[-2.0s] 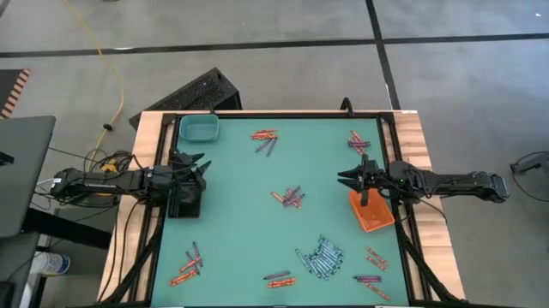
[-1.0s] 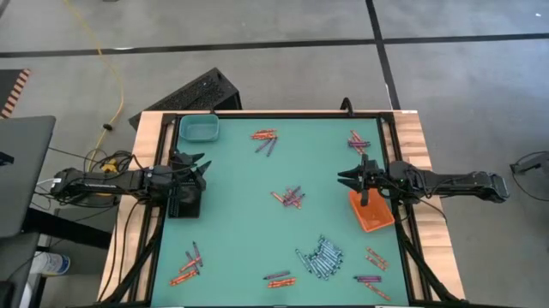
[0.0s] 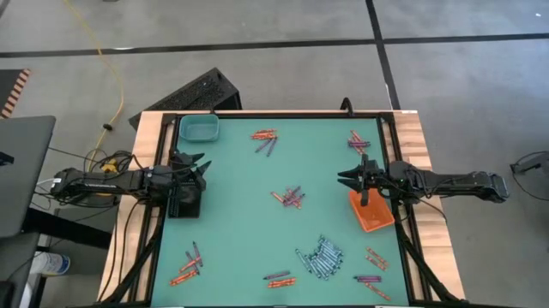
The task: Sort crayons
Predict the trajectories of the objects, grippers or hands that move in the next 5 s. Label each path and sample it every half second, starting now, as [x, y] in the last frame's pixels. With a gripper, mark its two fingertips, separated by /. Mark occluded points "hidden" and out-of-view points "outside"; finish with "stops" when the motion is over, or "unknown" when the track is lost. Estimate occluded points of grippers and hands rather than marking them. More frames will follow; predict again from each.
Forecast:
robot's right gripper: [338, 180]/[338, 174] [338, 180]/[338, 174] [338, 180]/[338, 174] [338, 180]/[338, 174] [338, 180]/[338, 174] [338, 180]/[338, 174] [338, 180]/[338, 174] [338, 180]/[338, 174] [338, 179]/[338, 173] [342, 172]/[341, 166] [304, 191]/[303, 179]

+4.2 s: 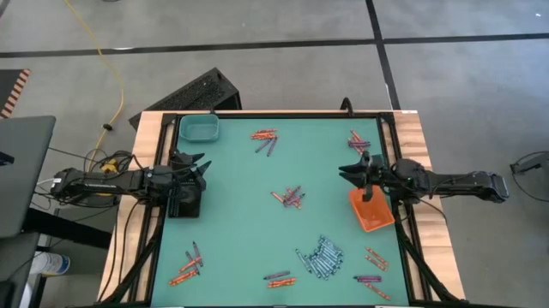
robot's right gripper: [339, 174]/[340, 168] [333, 176]/[332, 168] [284, 197]/[283, 186] [267, 203]/[269, 195] [273, 191]/[276, 185] [275, 198]/[278, 191] [277, 201]/[280, 194] [273, 202]/[275, 198] [269, 207]/[270, 205] [267, 216]/[267, 214] [267, 221]/[267, 219]

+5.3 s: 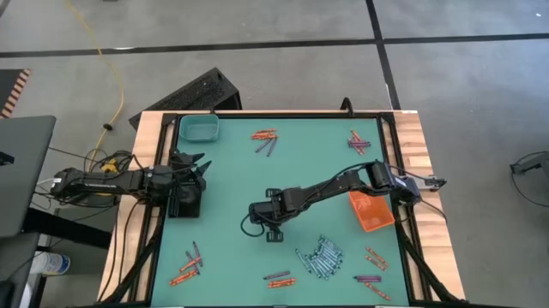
robot's right gripper: [267, 221]/[267, 219] [267, 220]/[267, 220] [267, 219]/[267, 219] [263, 216]/[263, 216] [272, 203]/[272, 203] [273, 200]/[273, 200] [281, 204]/[281, 204] [298, 197]/[298, 197] [322, 184]/[322, 184] [345, 190]/[345, 190] [363, 199]/[363, 199]

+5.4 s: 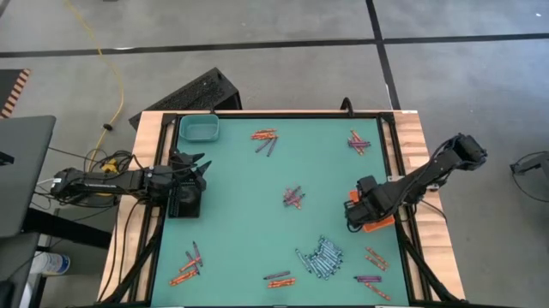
robot's right gripper: [369, 201]/[369, 201] [367, 202]/[371, 201] [366, 202]/[370, 201] [354, 198]/[358, 197] [329, 205]/[332, 202] [316, 211]/[319, 208] [309, 218]/[311, 215] [303, 233]/[305, 230] [293, 238]/[294, 234] [294, 240]/[295, 236] [295, 245]/[295, 241]

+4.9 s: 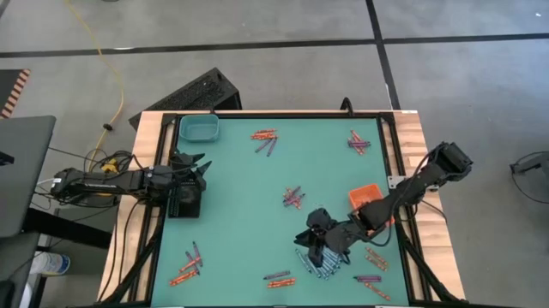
robot's right gripper: [295, 243]/[296, 239] [290, 253]/[291, 249] [271, 268]/[272, 264] [277, 266]/[279, 261] [292, 259]/[298, 250] [296, 256]/[302, 249] [287, 259]/[292, 252] [284, 256]/[290, 249] [291, 253]/[296, 246] [299, 254]/[305, 247] [298, 257]/[304, 251]

